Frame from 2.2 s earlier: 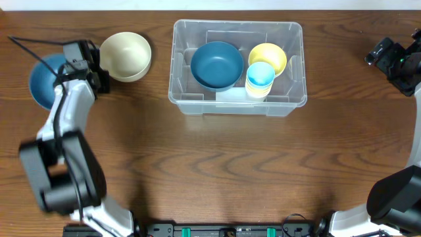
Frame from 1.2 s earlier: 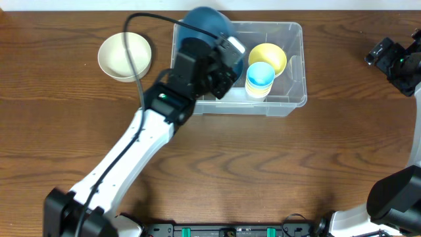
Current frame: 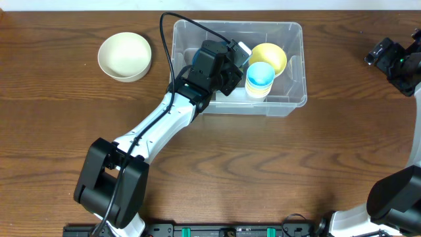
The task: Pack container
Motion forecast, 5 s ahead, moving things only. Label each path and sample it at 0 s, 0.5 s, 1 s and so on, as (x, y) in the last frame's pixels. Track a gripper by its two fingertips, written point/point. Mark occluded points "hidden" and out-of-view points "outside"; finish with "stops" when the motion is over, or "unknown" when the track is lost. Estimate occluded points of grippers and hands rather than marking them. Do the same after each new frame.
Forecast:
cream bowl: (125, 57) (125, 57) (125, 57) (125, 57) (125, 57) (125, 57) (125, 57) (125, 57) (131, 60) (134, 63) (134, 63)
robot's left gripper: (232, 59)/(241, 68) (230, 51)/(240, 60) (230, 62)/(234, 65) (230, 73)/(232, 75) (233, 72)/(234, 73) (167, 18)/(186, 23) (115, 33)/(134, 35) (135, 53)/(148, 56) (139, 60)/(150, 63) (140, 52)/(152, 56) (144, 55)/(156, 58)

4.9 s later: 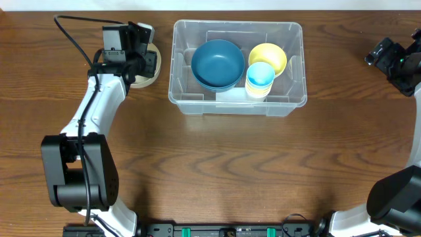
cream bowl: (134, 63) (134, 63) (134, 63) (127, 64) (113, 53) (107, 33) (168, 26) (204, 39) (214, 55) (218, 62) (218, 62)
robot's left gripper: (144, 53)/(156, 57) (149, 59)/(160, 63) (153, 66)/(162, 69) (152, 68)/(152, 68) (144, 61)/(144, 62) (130, 35)/(130, 35) (207, 39)/(208, 39) (234, 57)/(235, 58) (236, 60)/(241, 65) (217, 48)/(227, 55) (162, 39)/(203, 62)

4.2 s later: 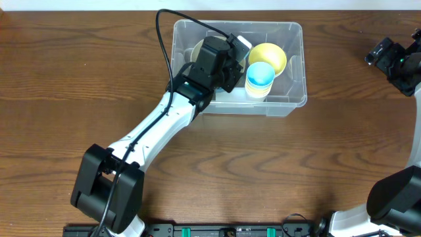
robot's left gripper: (232, 56)/(239, 62) (198, 38)/(220, 53) (137, 66)/(182, 89) (101, 151)/(144, 172) (74, 157)/(123, 159) (99, 121)/(140, 122) (112, 130)/(148, 130) stops
robot's right gripper: (371, 55)/(397, 78) (371, 55)/(397, 78) (371, 55)/(397, 78) (371, 55)/(397, 78) (371, 55)/(397, 78) (371, 55)/(397, 78) (371, 55)/(397, 78) (371, 55)/(397, 78) (371, 55)/(397, 78) (351, 47)/(382, 67) (300, 118)/(335, 123)

